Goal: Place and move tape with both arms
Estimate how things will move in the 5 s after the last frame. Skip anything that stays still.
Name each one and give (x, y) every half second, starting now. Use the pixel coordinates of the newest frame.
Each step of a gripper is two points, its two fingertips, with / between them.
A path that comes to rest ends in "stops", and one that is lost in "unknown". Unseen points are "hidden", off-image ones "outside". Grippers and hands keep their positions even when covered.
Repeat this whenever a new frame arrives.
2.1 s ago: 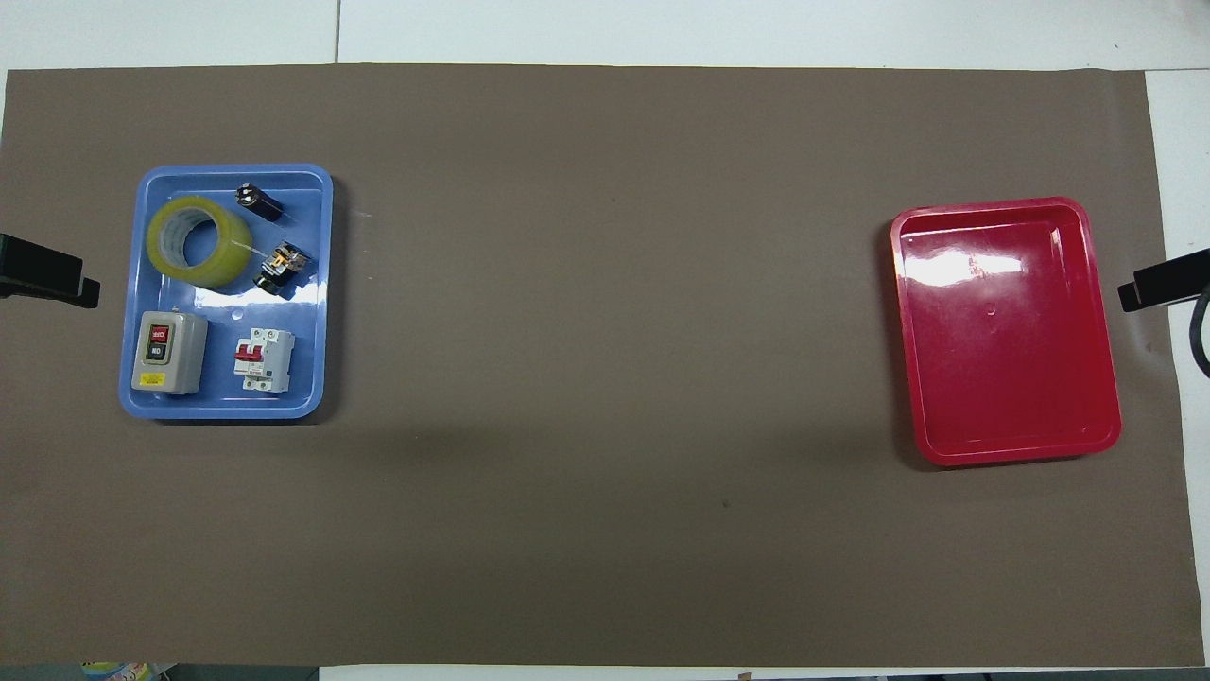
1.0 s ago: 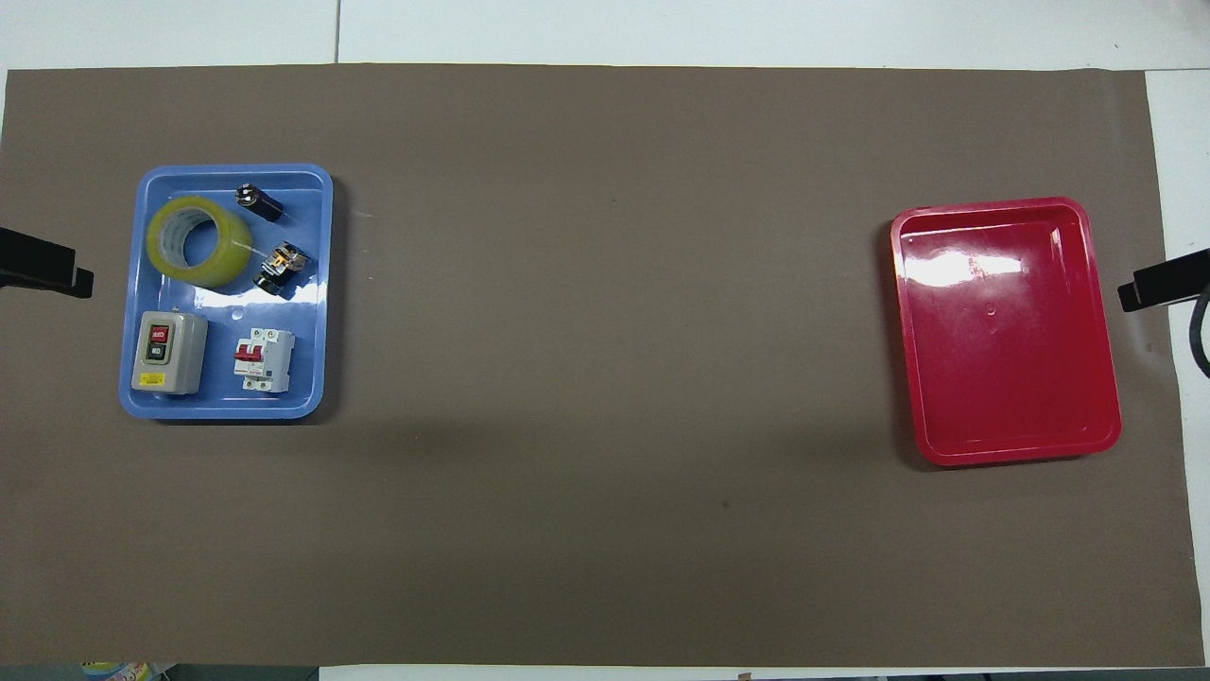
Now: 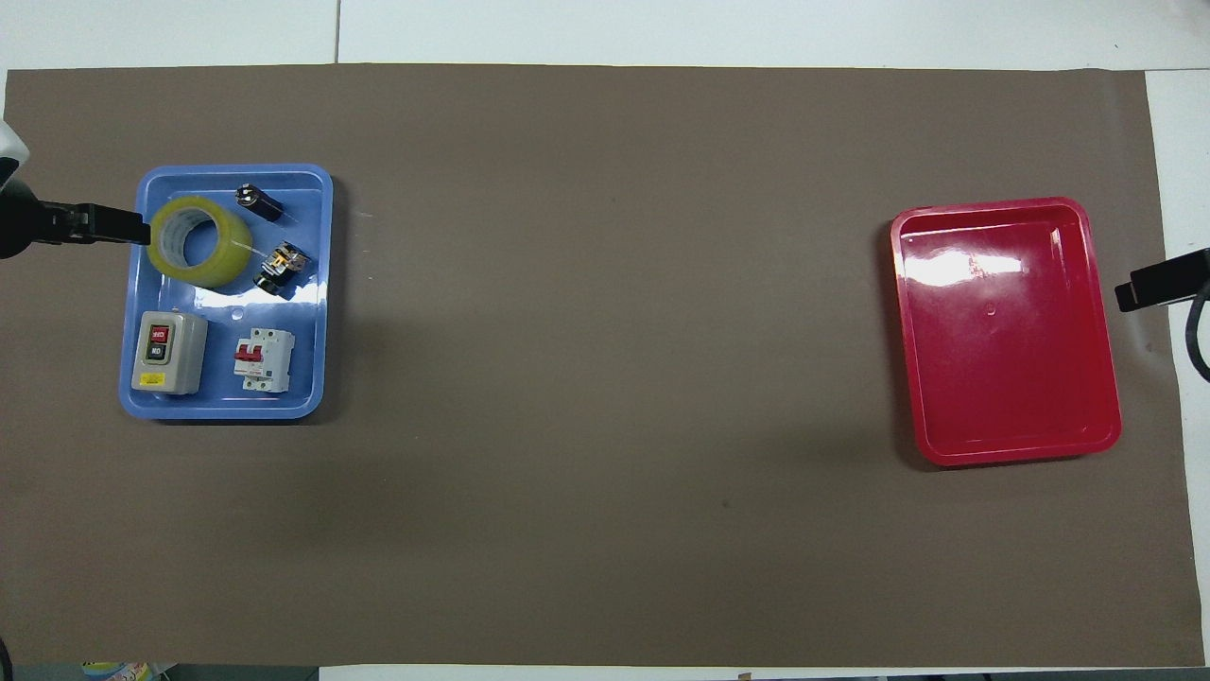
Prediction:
yellow tape roll: (199, 240) (199, 240) (199, 240) (199, 240) (207, 239) (190, 233) (224, 230) (446, 250) (528, 280) (570, 303) (593, 330)
robot's left gripper: (137, 232)/(53, 233) (164, 226)/(95, 223) (194, 233)/(132, 230) (215, 238)/(156, 234) (197, 237)/(180, 236) (156, 229)/(139, 228) (233, 222)/(214, 223) (444, 253)/(427, 256) (503, 285)/(486, 289) (543, 303)/(527, 306) (574, 335)/(558, 338)
robot's right gripper: outside/(1126, 296) outside/(1126, 296) outside/(1126, 296) outside/(1126, 297) outside/(1126, 297) outside/(1126, 297) outside/(1126, 307) outside/(1135, 321) outside/(1127, 324) outside/(1126, 325) outside/(1123, 316)

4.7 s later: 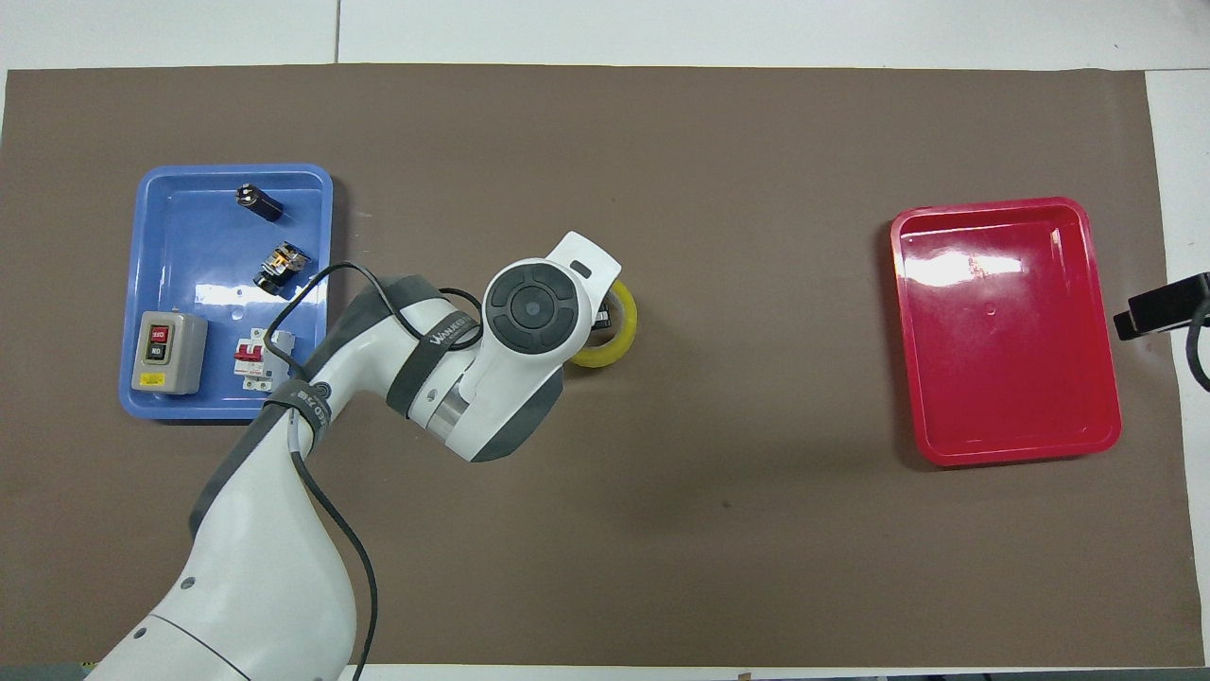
yellow tape roll: (592, 323) (594, 336) (596, 340) (596, 340) (596, 340) (596, 340) (596, 340) (619, 336) (801, 289) (960, 264) (1023, 295)
robot's left gripper: (566, 322)/(550, 325) (585, 332)/(548, 338) (548, 296)/(477, 314) (389, 265)/(308, 280) (186, 264)/(92, 277) (86, 261)/outside (109, 291)/(10, 302) stops
robot's right gripper: outside/(1125, 323) outside/(1117, 311) (1075, 275)/(970, 285) (764, 276)/(677, 273) (681, 307)/(607, 308) (669, 333)/(601, 333) (658, 339)/(616, 340) (645, 340)/(631, 340) (787, 269)/(770, 272) (1027, 251)/(1010, 255) (1082, 283)/(1066, 287)

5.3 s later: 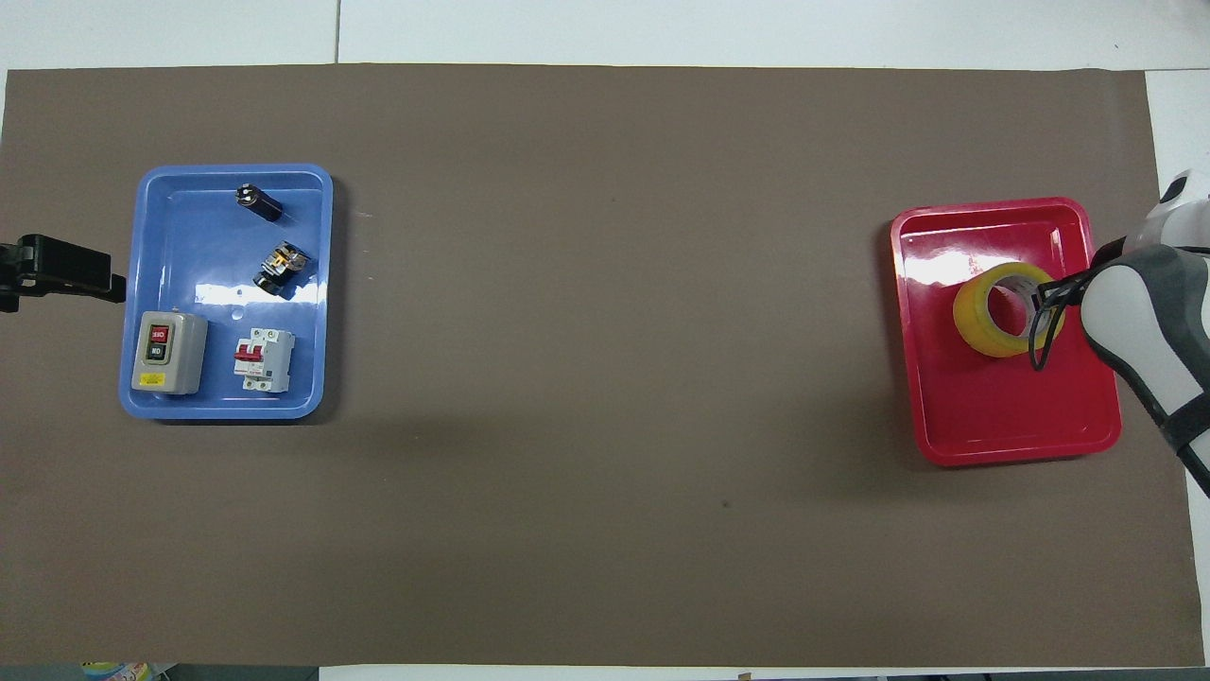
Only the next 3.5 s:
robot's right gripper: (1054, 297)/(1040, 300) (1040, 298)/(1022, 302) (1120, 256)/(1047, 274) (1208, 236)/(1114, 257) outside/(1179, 308) outside/(1131, 306) outside/(1153, 301) outside/(1153, 295)

